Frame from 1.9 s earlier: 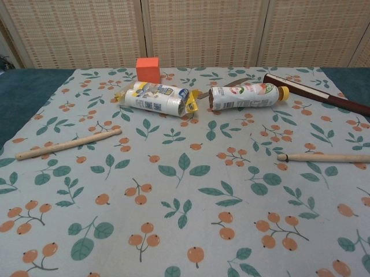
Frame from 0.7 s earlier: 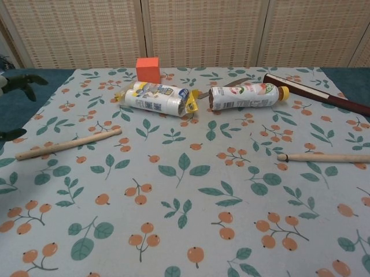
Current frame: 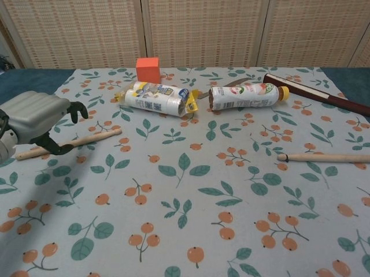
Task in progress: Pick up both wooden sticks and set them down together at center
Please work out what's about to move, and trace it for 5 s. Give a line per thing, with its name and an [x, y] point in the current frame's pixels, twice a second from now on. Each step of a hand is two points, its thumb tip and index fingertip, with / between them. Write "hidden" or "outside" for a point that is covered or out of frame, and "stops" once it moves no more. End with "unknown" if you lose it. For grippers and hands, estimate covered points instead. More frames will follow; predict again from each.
plain wooden drumstick: [68, 145] [68, 145] [68, 145] [68, 145] [68, 145] [65, 146] [55, 133] [29, 96] [7, 65] [1, 64] [0, 66]
left robot hand: [73, 146]/[87, 118] [78, 154]/[90, 128] [75, 156]/[82, 138] [76, 154]/[84, 134] [73, 151]/[79, 135] [69, 152]/[70, 142] [62, 138]/[61, 128] [32, 104]/[31, 91] [6, 77]/[4, 62] outside outside
right robot hand: outside outside outside outside outside outside outside outside outside [359, 164]/[349, 147] [345, 164]/[341, 153]

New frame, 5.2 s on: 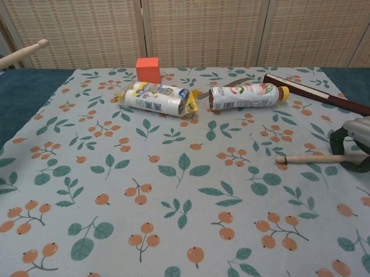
plain wooden drumstick: [0, 67] [0, 69] [0, 70] [21, 73] [76, 64] [101, 64] [108, 66] [112, 71] [113, 73] [119, 77] [82, 88]
wooden drumstick with black band: [331, 159] [333, 159] [337, 146] [308, 87] [249, 44] [211, 50] [203, 55] [194, 58] [189, 60] [174, 60] [235, 72]
left robot hand: outside outside outside [27, 80]/[24, 67] [79, 73]/[77, 58] [102, 75]/[100, 59] [109, 78]/[107, 63] [112, 83]/[110, 67] [113, 85]/[112, 70] [119, 90]/[117, 74] [83, 96]/[84, 82]
right robot hand: [341, 163]/[338, 155] [345, 164]/[341, 155] [348, 151]/[344, 142] [321, 97]/[319, 85] [266, 58]/[266, 47] [231, 65]/[230, 55] [222, 69]/[221, 59] [214, 72]/[213, 61] [210, 75]/[208, 64] [196, 74]/[195, 64] [251, 81]/[249, 70]

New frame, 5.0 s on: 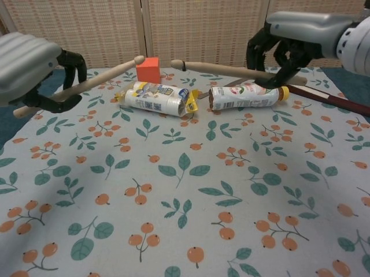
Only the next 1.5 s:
plain wooden drumstick: [79, 88] [61, 119] [75, 143] [88, 156]
wooden drumstick with black band: [239, 73] [288, 105] [287, 126] [276, 132]
left robot hand: [81, 97]/[82, 83] [63, 126]/[67, 114] [66, 148]/[80, 129] [64, 156]/[91, 127]
right robot hand: [255, 81]/[253, 70] [297, 111]/[295, 102] [305, 124]/[297, 109] [309, 118]/[292, 92]

